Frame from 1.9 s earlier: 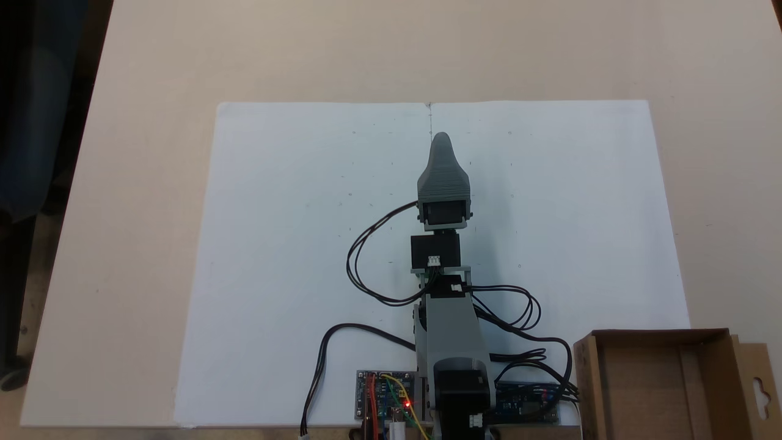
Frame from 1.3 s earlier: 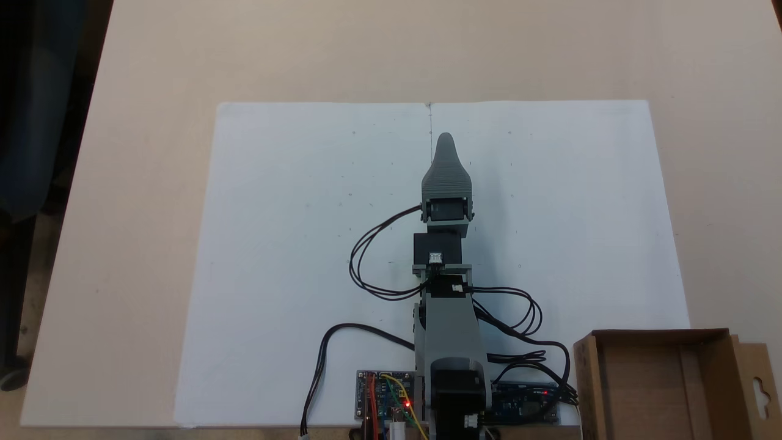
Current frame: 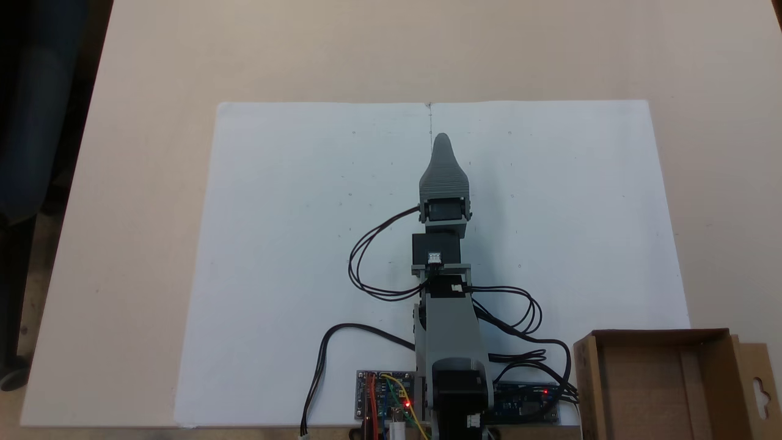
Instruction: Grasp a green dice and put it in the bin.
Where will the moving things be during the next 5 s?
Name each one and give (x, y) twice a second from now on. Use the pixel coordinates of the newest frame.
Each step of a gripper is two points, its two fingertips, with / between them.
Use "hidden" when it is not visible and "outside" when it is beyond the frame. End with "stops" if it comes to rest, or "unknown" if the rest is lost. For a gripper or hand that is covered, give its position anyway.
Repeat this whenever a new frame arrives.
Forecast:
grey robot gripper: (441, 136)/(441, 144) (444, 125)/(442, 137) (451, 121)/(447, 149) (451, 152)/(448, 177) (467, 153)/(462, 186) (457, 192)/(451, 227) (445, 225)/(444, 258) (440, 227)/(441, 268) (435, 230)/(438, 277) (430, 232)/(435, 287) (429, 233)/(435, 286)

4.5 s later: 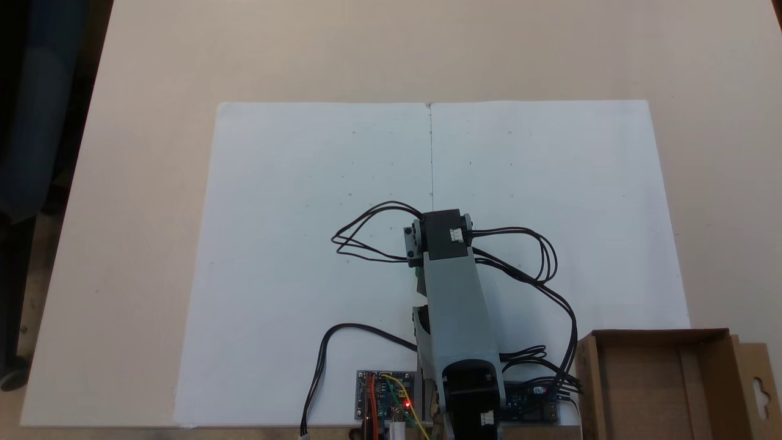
grey robot gripper: (430, 232)/(435, 287) (429, 233)/(435, 286) (427, 234)/(434, 284) (427, 238)/(433, 281) (428, 244)/(433, 277) (430, 247)/(433, 275) (461, 209)/(458, 236) (562, 154)/(546, 177) (682, 228)/(655, 239) (734, 351)/(703, 349) (736, 380)/(687, 375)

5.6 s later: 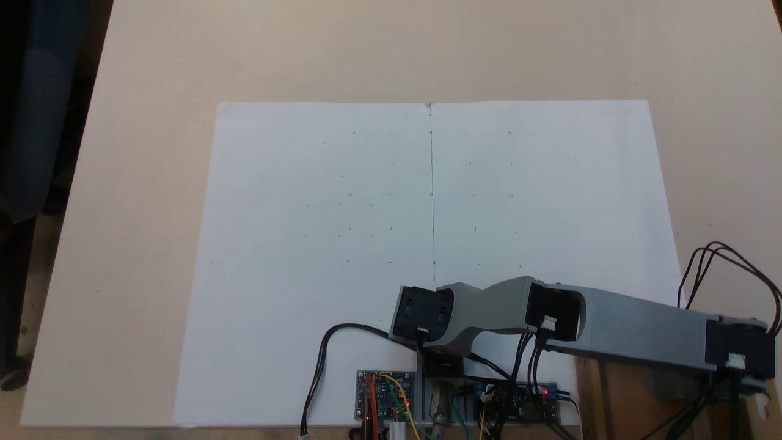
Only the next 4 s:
grey robot gripper: (728, 386)/(654, 380) (775, 262)/(690, 277) (601, 94)/(569, 142) (453, 82)/(450, 115) (449, 115)/(446, 140) (444, 148)/(443, 165) (443, 150)/(442, 162) (451, 138)/(448, 149) (457, 134)/(451, 146)

